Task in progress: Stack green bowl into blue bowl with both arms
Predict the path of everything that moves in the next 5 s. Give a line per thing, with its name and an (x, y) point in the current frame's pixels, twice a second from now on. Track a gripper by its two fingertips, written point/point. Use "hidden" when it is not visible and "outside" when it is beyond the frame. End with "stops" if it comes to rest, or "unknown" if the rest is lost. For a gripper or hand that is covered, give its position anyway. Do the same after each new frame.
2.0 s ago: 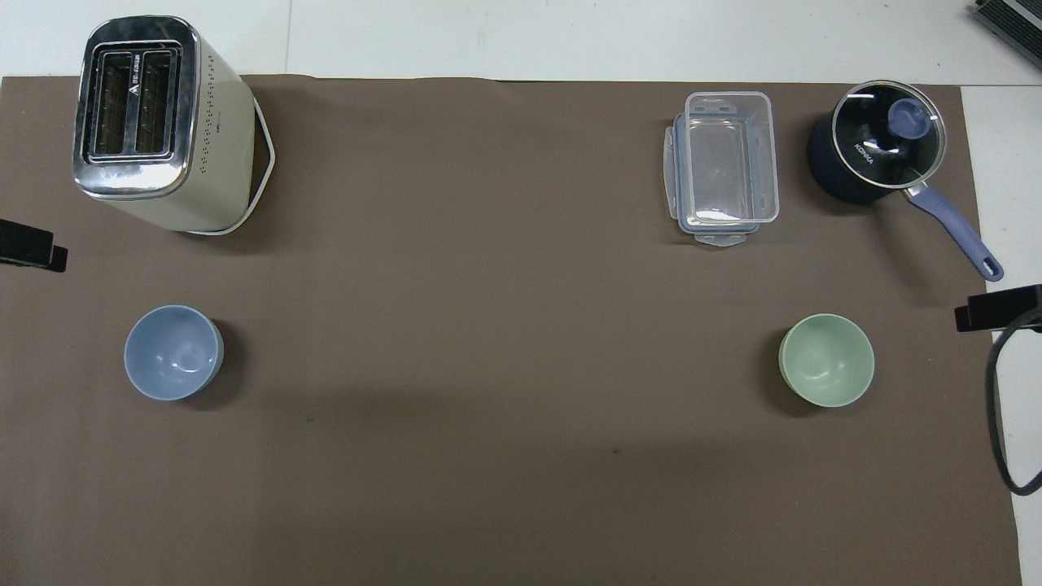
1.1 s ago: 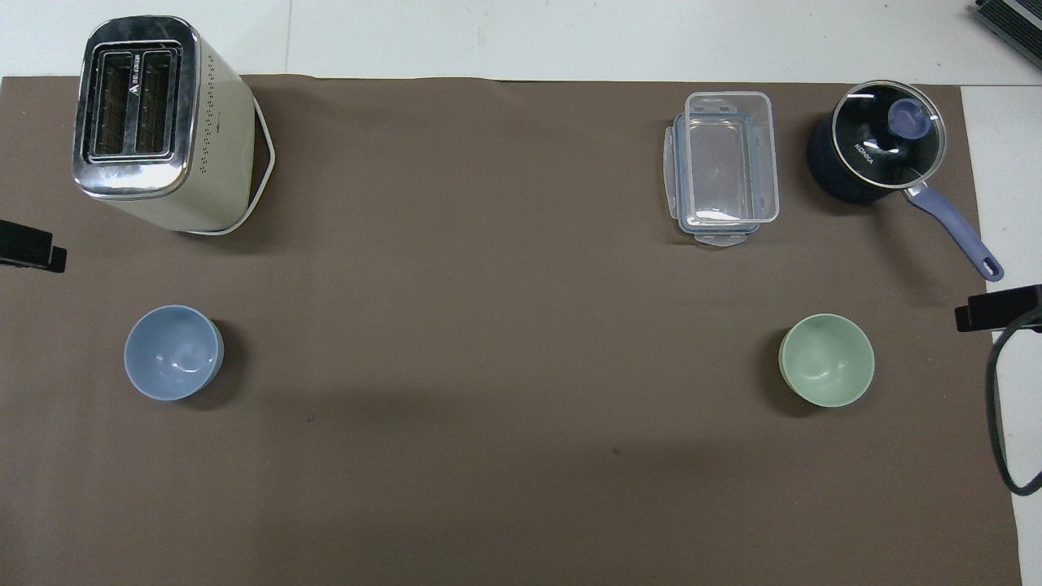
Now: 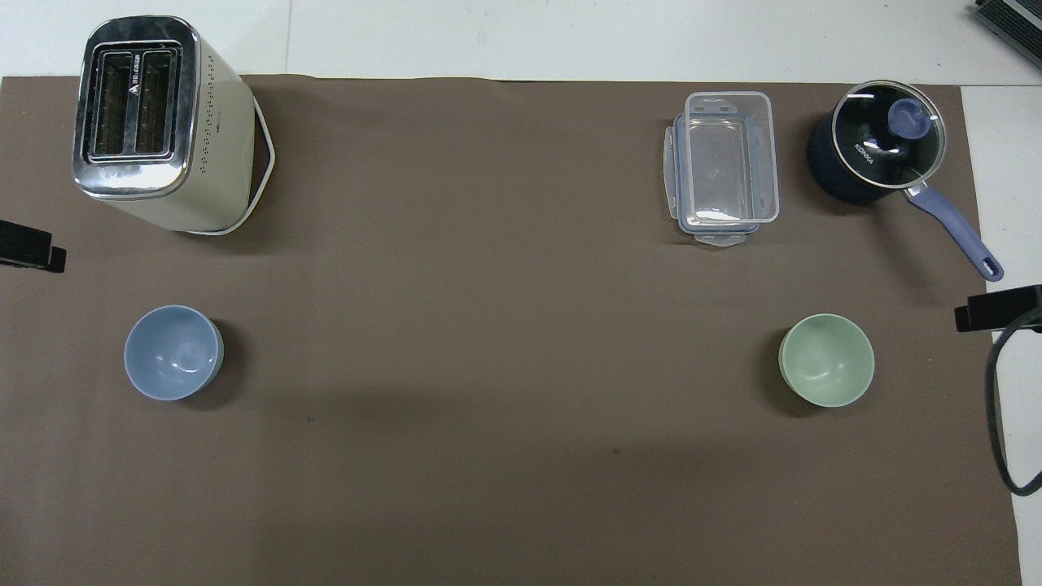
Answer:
blue bowl: (173, 352) (173, 352) (173, 352) (173, 352) (173, 352) (173, 352) (173, 352) (173, 350) (178, 343) (264, 327) (407, 335)
robot's left gripper: (45, 252)/outside (48, 243)/outside (59, 252)/outside (58, 267)/outside (79, 295)/(11, 289) (115, 315)/(59, 312) (152, 328)/(105, 328) (142, 334)/(131, 334) (140, 334)/(137, 334) (228, 317)/(225, 317) (388, 331)/(385, 331)
robot's right gripper: outside/(965, 318) outside/(965, 318) outside/(965, 318) outside/(965, 318) outside/(965, 318) outside/(961, 318) outside/(955, 307) outside/(946, 309) stops

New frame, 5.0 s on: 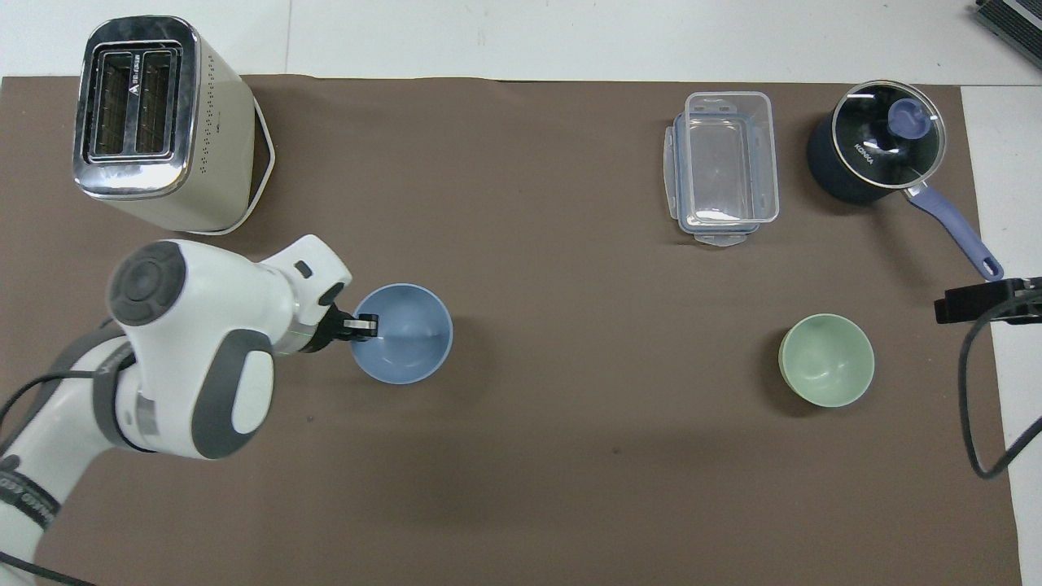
blue bowl: (401, 334) (522, 364) (570, 387) (570, 387) (570, 387) (570, 387) (570, 387) (570, 387) (570, 387) (570, 387) hidden
green bowl: (825, 360) (825, 360) (825, 360) (825, 360) (825, 360) (827, 363) (837, 351) (787, 331) (705, 340) (631, 359) (583, 379)
robot's left gripper: (378, 330)/(375, 330) (512, 372)/(509, 372) (532, 370)/(503, 370) (452, 325)/(388, 326) (245, 270)/(169, 262) (130, 249)/(38, 242) (123, 253)/(30, 245) (118, 269)/(25, 261) stops
robot's right gripper: (1040, 308)/(944, 311) (995, 301)/(909, 307) (926, 307)/(859, 319) (897, 334)/(841, 348) (892, 352)/(839, 365) (865, 357)/(848, 361) (877, 338)/(874, 339) (837, 314)/(835, 315) (721, 337)/(718, 338) (637, 358)/(634, 358) (613, 371)/(610, 371)

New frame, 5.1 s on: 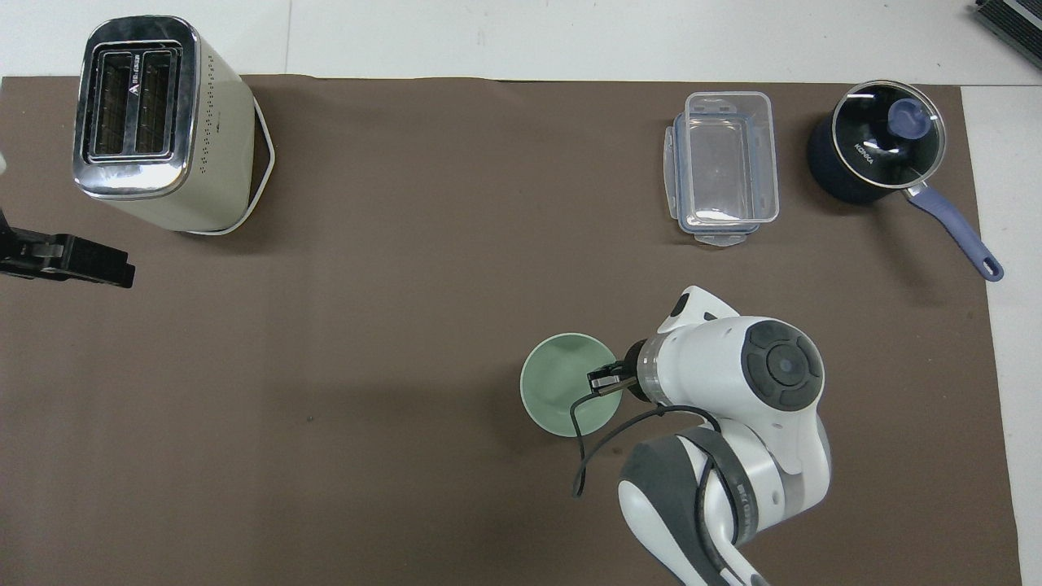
robot's right gripper: (614, 371)/(611, 372) (616, 376)/(613, 377) (616, 377)/(613, 378) (615, 375)/(607, 378) (626, 365)/(593, 375) (722, 323)/(660, 331) (763, 301)/(689, 297) (847, 281)/(761, 269) (991, 296)/(898, 270) outside/(950, 301) outside/(959, 305)

